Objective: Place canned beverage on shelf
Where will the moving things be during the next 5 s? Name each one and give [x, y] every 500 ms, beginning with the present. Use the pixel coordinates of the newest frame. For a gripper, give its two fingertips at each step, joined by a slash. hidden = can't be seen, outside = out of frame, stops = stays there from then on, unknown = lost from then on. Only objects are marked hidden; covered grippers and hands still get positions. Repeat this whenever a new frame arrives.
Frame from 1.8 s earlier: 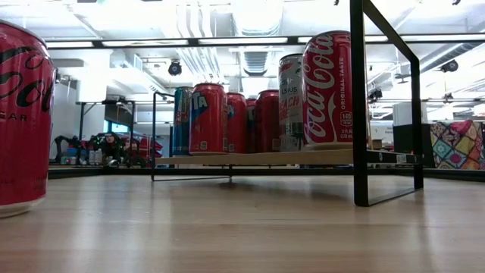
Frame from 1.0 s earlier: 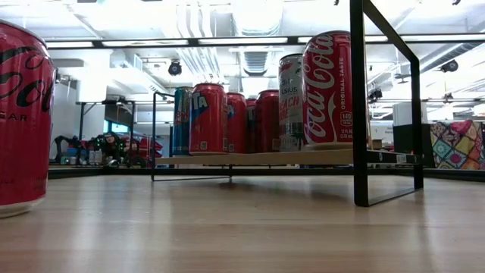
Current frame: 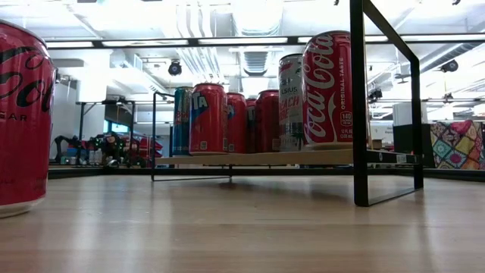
white Celsius can with palm trees: hidden hidden hidden hidden hidden hidden hidden [199, 6] [219, 19] [242, 36] [249, 52]
red Coca-Cola Zero can: [14, 119] [14, 119] [14, 119] [14, 119] [14, 119] [17, 118] [22, 116] [28, 115] stops
robot's left gripper: outside outside outside outside outside outside outside outside outside [230, 4]/outside [237, 21]/[242, 9]
robot's right gripper: outside outside outside outside outside outside outside outside outside outside [343, 0]/[343, 0]

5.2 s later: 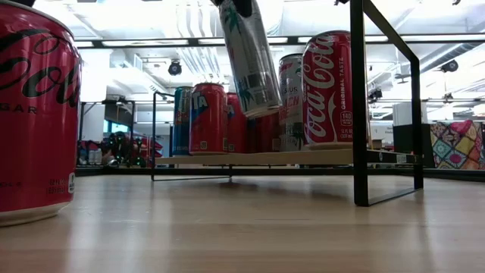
white Celsius can with palm trees: [249, 58] [253, 67] [255, 68] [255, 73] [254, 80] [252, 88] [251, 92] stops
robot's left gripper: [239, 26]/[244, 15] [243, 37]/[248, 28] [245, 38]/[251, 27] [245, 42]/[252, 30] [243, 54]/[249, 45] [245, 56]/[251, 48] [246, 56]/[251, 48] [248, 56]/[253, 47] [250, 29]/[251, 16] outside outside
robot's right gripper: [343, 0]/[343, 0] [347, 0]/[347, 0] [349, 2]/[349, 2] [353, 1]/[353, 1] [355, 3]/[355, 3] [355, 3]/[355, 3] [355, 3]/[355, 3] [355, 2]/[355, 2] [352, 1]/[352, 1] outside outside

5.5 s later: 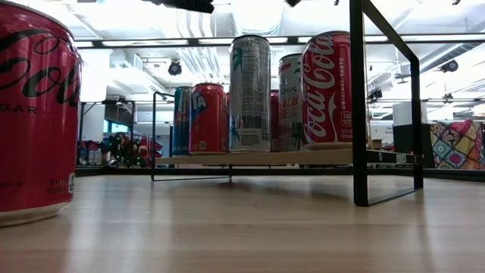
white Celsius can with palm trees: [250, 94] [250, 94] [250, 94] [254, 94] [257, 94] [258, 94] [261, 94] stops
robot's left gripper: [212, 8]/outside [213, 30]/[214, 28] [225, 53]/[225, 53] [234, 55]/[234, 55] [234, 56]/[234, 56] [237, 62]/[237, 62] [242, 67]/[242, 67] [242, 68]/[242, 68] [230, 45]/[230, 45] [217, 33]/[217, 33] [218, 31]/[218, 31]
robot's right gripper: outside [235, 16]/[235, 16] [242, 29]/[242, 29] [253, 44]/[253, 44] [257, 45]/[257, 46] [265, 32]/[265, 32] [270, 37]/[270, 37] [269, 42]/[269, 42] [245, 25]/[245, 25] [236, 42]/[236, 42] [236, 54]/[236, 54]

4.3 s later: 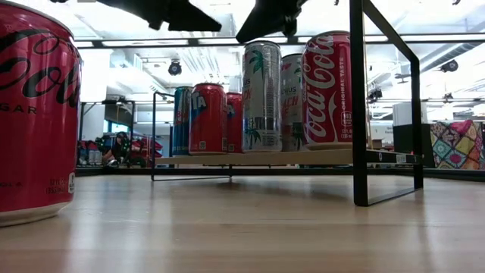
robot's right gripper: [238, 42]/[238, 42] [235, 50]/[235, 50] [236, 53]/[236, 53] [235, 50]/[235, 50] [243, 34]/[243, 34] [278, 43]/[278, 43] [295, 53]/[295, 53] [286, 53]/[286, 53] [283, 60]/[283, 60] [281, 59]/[281, 59] [282, 63]/[282, 63]

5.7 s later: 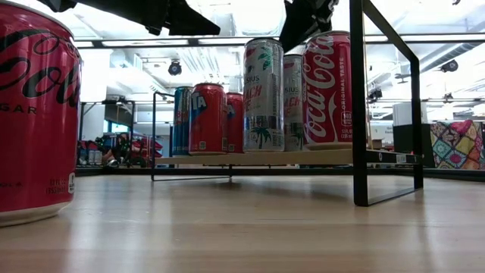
robot's right gripper: [277, 56]/[277, 56] [303, 60]/[303, 60] [299, 58]/[299, 58] [295, 55]/[295, 55] [289, 55]/[289, 55] [294, 43]/[294, 43] [323, 58]/[323, 58] [309, 57]/[309, 57] [321, 47]/[321, 47] [324, 61]/[324, 61] [318, 76]/[318, 76]

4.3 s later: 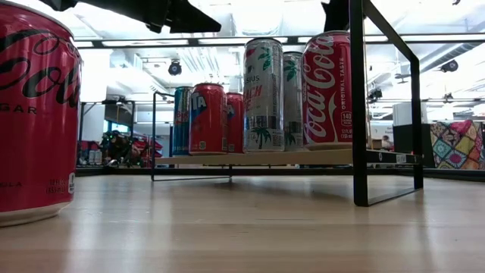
robot's left gripper: [219, 28]/[219, 28] [219, 27]/[219, 27] [219, 27]/[219, 27] [219, 26]/[219, 26] [219, 26]/[219, 26] [203, 2]/[203, 2] outside outside outside outside outside
robot's right gripper: [325, 51]/[325, 51] [321, 73]/[321, 73] [321, 81]/[321, 81] [314, 84]/[314, 84] [314, 83]/[314, 83] [300, 55]/[300, 55] [264, 51]/[264, 51] [257, 75]/[257, 75] [263, 86]/[263, 86] [261, 92]/[262, 92] [258, 91]/[258, 91]

